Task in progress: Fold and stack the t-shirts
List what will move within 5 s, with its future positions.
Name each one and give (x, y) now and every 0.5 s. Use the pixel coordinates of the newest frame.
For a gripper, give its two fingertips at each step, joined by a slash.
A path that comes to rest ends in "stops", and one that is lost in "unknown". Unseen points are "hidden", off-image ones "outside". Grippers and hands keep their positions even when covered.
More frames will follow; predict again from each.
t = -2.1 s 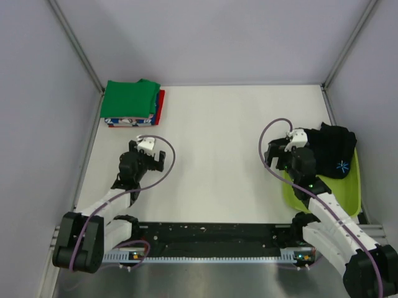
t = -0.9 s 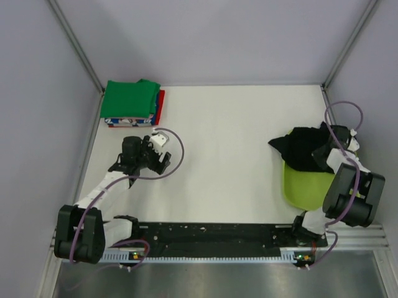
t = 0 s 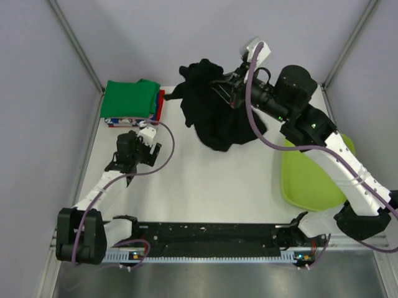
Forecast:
black t-shirt: (216, 109) (201, 150) (205, 153) (206, 153) (198, 154) (189, 163) (188, 163) (189, 156) (194, 142) (208, 136) (215, 117)
robot's left gripper: (139, 146)/(155, 153) (102, 137)/(122, 139) (128, 151)/(140, 158) (132, 155)/(144, 163) (128, 143)/(141, 152) (142, 157)/(151, 169) (155, 196)/(157, 213) (150, 180)/(150, 180) (92, 93)/(92, 93) (90, 92)/(90, 92) (107, 49)/(107, 49)
robot's right gripper: (211, 79)/(212, 78) (227, 105)/(243, 102) (213, 155)/(227, 142) (198, 197)/(200, 189) (158, 187)/(160, 179) (201, 156)/(213, 149) (209, 155)/(214, 152) (223, 134)/(223, 134) (289, 82)/(289, 82) (306, 88)/(306, 88) (284, 43)/(284, 43)

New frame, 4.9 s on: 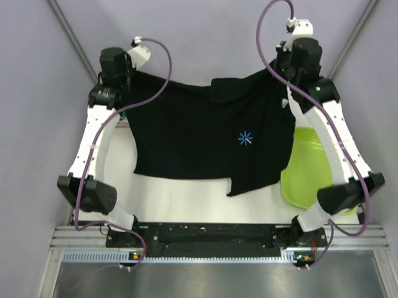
black t-shirt: (213, 130) (223, 81) (213, 142) (214, 146) (214, 146) (214, 146) (216, 148) (219, 150) (221, 151) (223, 153) (223, 154)
lime green plastic bin: (320, 170) (320, 170) (320, 170) (345, 175) stops
robot's left gripper: (112, 68)/(112, 68) (107, 63)/(107, 63) (129, 151)/(129, 151) (132, 153)/(132, 153) (131, 154)/(131, 154) (131, 155)/(131, 155) (136, 169)/(136, 169) (139, 185)/(139, 185) stops
robot's right gripper: (278, 60)/(278, 60) (305, 68)/(306, 68) (256, 167)/(267, 169) (284, 167)/(298, 175) (237, 179)/(249, 170) (230, 212)/(228, 199) (263, 207)/(263, 207) (255, 217)/(243, 201) (231, 233)/(228, 220) (225, 235)/(236, 218) (236, 232)/(239, 228)

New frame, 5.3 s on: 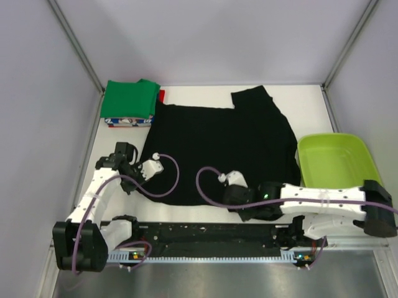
black t-shirt: (223, 155) (217, 160) (218, 157) (218, 152) (218, 148) (218, 146) (218, 146) (219, 146) (219, 146) (218, 147) (212, 159)
robot's left gripper: (134, 190)/(134, 190) (129, 200)/(129, 200) (130, 186)/(130, 186) (134, 170)/(134, 170) (133, 167)/(133, 167) (134, 163)/(134, 163) (129, 143)/(135, 147) (140, 170)/(145, 181) (143, 175)/(145, 181) (137, 167)/(137, 167) (122, 188)/(122, 188)
robot's right gripper: (242, 213)/(242, 213) (256, 192)/(256, 192) (260, 158)/(261, 158) (279, 139)/(279, 138) (275, 128)/(276, 128) (277, 125)/(277, 125) (274, 116)/(286, 112) (273, 151)/(289, 158) (280, 174)/(291, 185) (289, 176)/(289, 177) (281, 184)/(282, 184)

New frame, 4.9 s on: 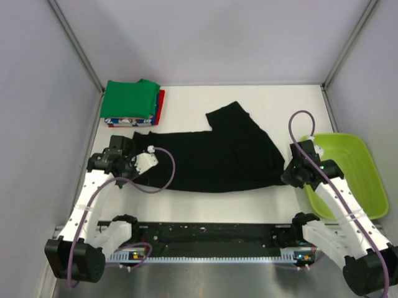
black t-shirt: (213, 156) (208, 171) stops
robot's left gripper: (123, 181)/(123, 181) (120, 197)/(124, 207) (123, 174)/(129, 181) (193, 143)/(196, 151) (226, 151)/(228, 158) (224, 152)/(226, 159) (227, 149)/(229, 157) (233, 154)/(235, 163) (238, 158)/(238, 158) (245, 181)/(245, 181) (239, 184)/(236, 194)
robot's right gripper: (284, 180)/(284, 180) (270, 194)/(288, 203) (261, 160)/(271, 162) (259, 148)/(268, 149) (243, 142)/(252, 143) (243, 149)/(244, 149) (252, 148)/(252, 148) (262, 173)/(262, 173) (254, 149)/(262, 152) (254, 155)/(264, 159) (258, 167)/(268, 171)

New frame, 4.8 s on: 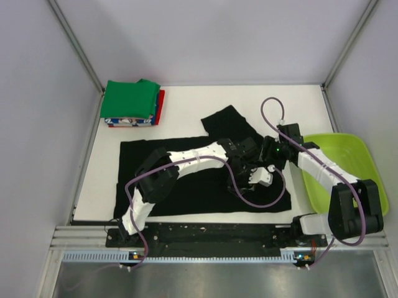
robot's left gripper: (241, 188)/(239, 196) (240, 161)/(240, 172) (244, 178)/(244, 179) (232, 173)/(232, 173) (225, 160)/(225, 160) (220, 156)/(220, 156) (210, 147)/(217, 153) (170, 158)/(175, 166) (140, 198)/(145, 205) (136, 194)/(142, 204) (122, 148)/(135, 154)
robot's right gripper: (256, 161)/(267, 165) (258, 175)/(268, 179) (257, 184)/(261, 186) (258, 180)/(258, 180) (256, 151)/(256, 151) (251, 141)/(251, 142) (257, 134)/(268, 138) (269, 175)/(269, 175) (271, 191)/(271, 191) (284, 209)/(284, 209) (260, 134)/(283, 141)

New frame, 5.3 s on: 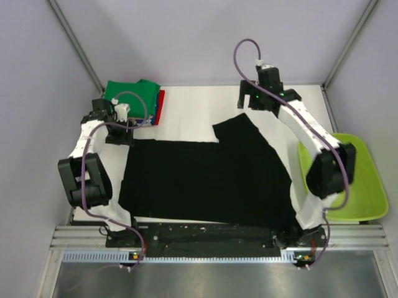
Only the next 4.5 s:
black t-shirt: (211, 178) (211, 178) (211, 178) (211, 179) (209, 185) (208, 191) (207, 194) stops
robot's left gripper: (122, 144)/(134, 144) (127, 141)/(138, 141) (131, 139)/(140, 139) (138, 143)/(138, 143) (133, 148)/(133, 148) (129, 164)/(129, 164) (127, 166)/(127, 166) (125, 175)/(126, 177) (136, 155)/(139, 161) (151, 182)/(151, 182)
robot's right gripper: (239, 104)/(260, 105) (235, 113)/(249, 113) (240, 114)/(240, 114) (241, 120)/(241, 120) (259, 154)/(260, 154) (271, 181)/(271, 181) (272, 190)/(272, 190) (271, 196)/(272, 196) stops

